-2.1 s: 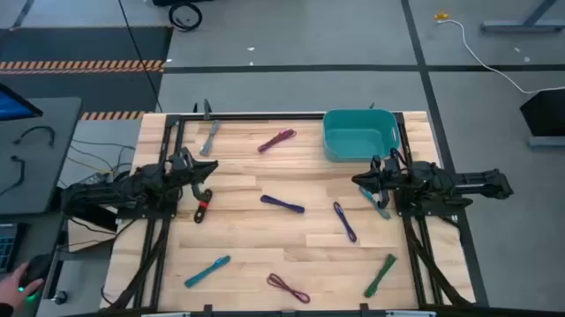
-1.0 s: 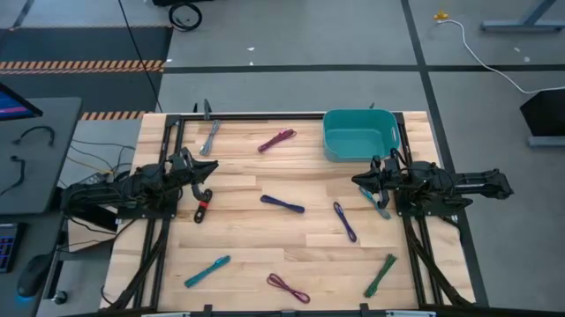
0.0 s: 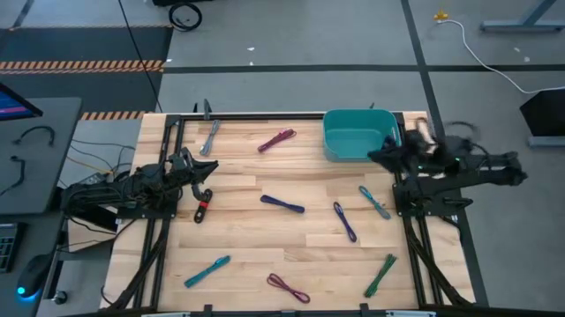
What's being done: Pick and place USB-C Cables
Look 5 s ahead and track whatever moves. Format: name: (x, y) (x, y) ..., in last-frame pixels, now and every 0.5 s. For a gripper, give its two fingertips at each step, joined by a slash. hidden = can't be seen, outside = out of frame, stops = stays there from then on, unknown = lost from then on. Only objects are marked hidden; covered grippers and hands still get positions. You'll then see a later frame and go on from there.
green bundled cable: (380, 276) (380, 276) (380, 276) (380, 276) (380, 276) (375, 274) (372, 275) (368, 277) (361, 276) (353, 273) (348, 228)
robot's right gripper: (365, 157)/(365, 156) (367, 240)/(367, 240) (386, 277)/(380, 267) (391, 292)/(384, 282) (383, 287)/(380, 279) (377, 279)/(374, 272) (377, 272)/(374, 267) (370, 284)/(366, 278) (372, 277)/(366, 269) (364, 273)/(364, 272) (328, 219)/(329, 218)

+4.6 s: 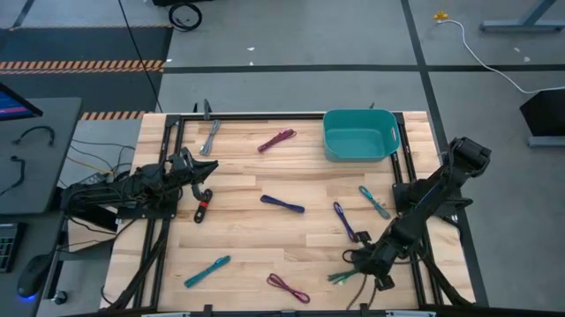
green bundled cable: (351, 273) (348, 217) (344, 161) (337, 138) stops
navy looped cable: (345, 222) (345, 222) (345, 222) (345, 222) (345, 222) (345, 222) (345, 222) (345, 222) (342, 209) (340, 196) (341, 170)
robot's right gripper: (360, 274)/(360, 272) (326, 197)/(327, 196) (342, 140)/(343, 140) (335, 140)/(337, 141) (332, 131)/(338, 132) (338, 149)/(342, 147) (343, 205)/(344, 204) (342, 222)/(346, 219) (339, 223)/(346, 218) (338, 217)/(339, 216) (346, 150)/(346, 150)

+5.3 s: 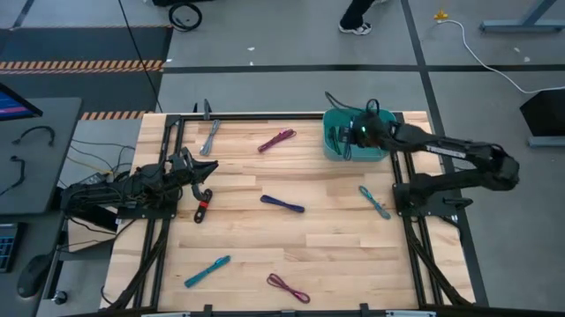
teal bundled cable: (374, 203) (374, 203) (374, 203) (374, 203) (374, 203) (374, 203) (366, 192) (349, 162) (343, 139) (346, 139) (348, 143)
robot's right gripper: (347, 135)/(348, 135) (340, 136)/(342, 136) (343, 125)/(349, 126) (347, 171)/(352, 168) (372, 204)/(378, 201) (367, 204)/(376, 198) (365, 204)/(366, 203) (316, 167)/(317, 167) (348, 118)/(349, 118) (350, 139)/(352, 139) (346, 133)/(353, 133)

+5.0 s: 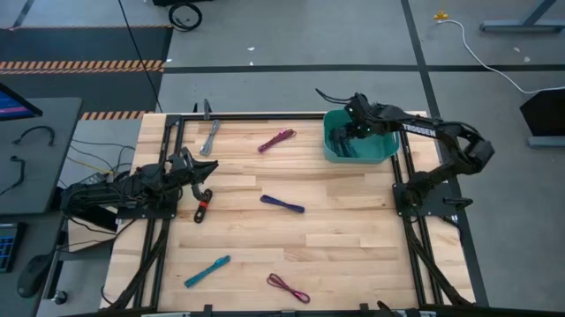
navy bundled cable: (282, 204) (282, 204) (282, 204) (282, 204) (286, 198) (315, 172) (351, 145) (357, 140) (362, 141) stops
robot's left gripper: (218, 163)/(218, 164) (218, 163)/(218, 164) (218, 163)/(218, 164) (218, 163)/(218, 164) (218, 163)/(218, 164) (217, 162)/(217, 163) (218, 164)/(218, 164) (219, 161)/(219, 161) (233, 159)/(233, 159) (209, 175)/(209, 175) (201, 195)/(211, 197)
robot's right gripper: (346, 133)/(353, 133) (321, 148)/(327, 146) (289, 208)/(291, 201) (280, 209)/(282, 199) (285, 204)/(286, 203) (308, 172)/(309, 171) (354, 141)/(356, 141) (355, 142)/(357, 142) (353, 129)/(362, 129) (322, 145)/(329, 142) (313, 165)/(320, 160)

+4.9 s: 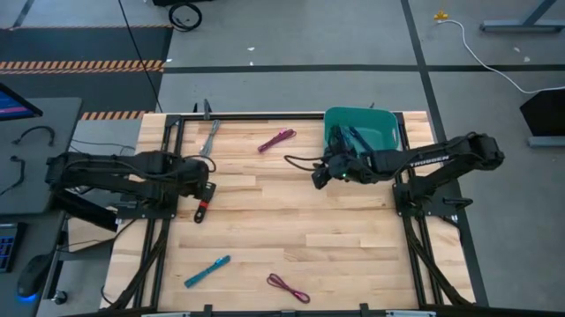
black cable with red strap: (203, 206) (207, 205) (230, 195) (266, 159) (278, 151) (330, 144) (364, 136) (372, 140) hidden hidden (373, 142)
robot's left gripper: (197, 193)/(205, 195) (203, 196)/(212, 199) (243, 191)/(244, 191) (279, 147)/(279, 148) (285, 143)/(285, 145) (273, 145)/(277, 152) (270, 151)/(273, 158) (270, 154)/(274, 160) (257, 152)/(263, 157) (212, 136)/(221, 138) (207, 136)/(217, 139)
robot's right gripper: (313, 165)/(320, 160) (313, 160)/(320, 155) (312, 176)/(317, 169) (280, 171)/(285, 161) (270, 155)/(274, 146) (319, 145)/(322, 143) (364, 131)/(367, 130) (367, 136)/(377, 132) (320, 144)/(328, 140) (296, 176)/(303, 170) (293, 186)/(300, 180)

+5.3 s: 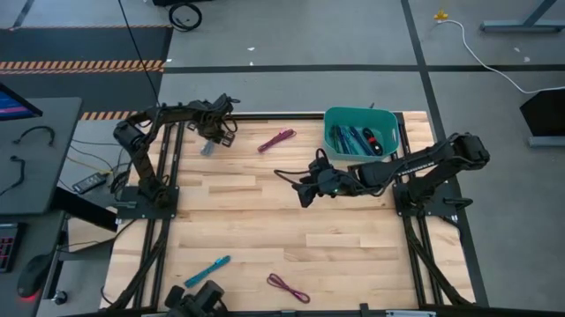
grey bundled cable: (213, 139) (238, 156) (271, 172) (287, 175) (323, 153) (357, 138) (364, 138) (364, 141) hidden (364, 141) (364, 141)
robot's left gripper: (211, 137)/(216, 140) (238, 153)/(238, 154) (275, 176)/(275, 176) (291, 176)/(291, 176) (292, 172)/(291, 177) (287, 174)/(287, 180) (248, 169)/(250, 174) (226, 173)/(229, 178) (205, 199)/(208, 204) (190, 236)/(194, 242) (198, 261)/(201, 275)
robot's right gripper: (293, 186)/(299, 181) (295, 183)/(301, 177) (292, 176)/(299, 171) (286, 165)/(289, 160) (319, 146)/(320, 145) (359, 121)/(360, 120) (361, 135)/(363, 133) (349, 121)/(358, 118) (307, 151)/(312, 146) (299, 168)/(304, 162) (299, 169)/(304, 162)

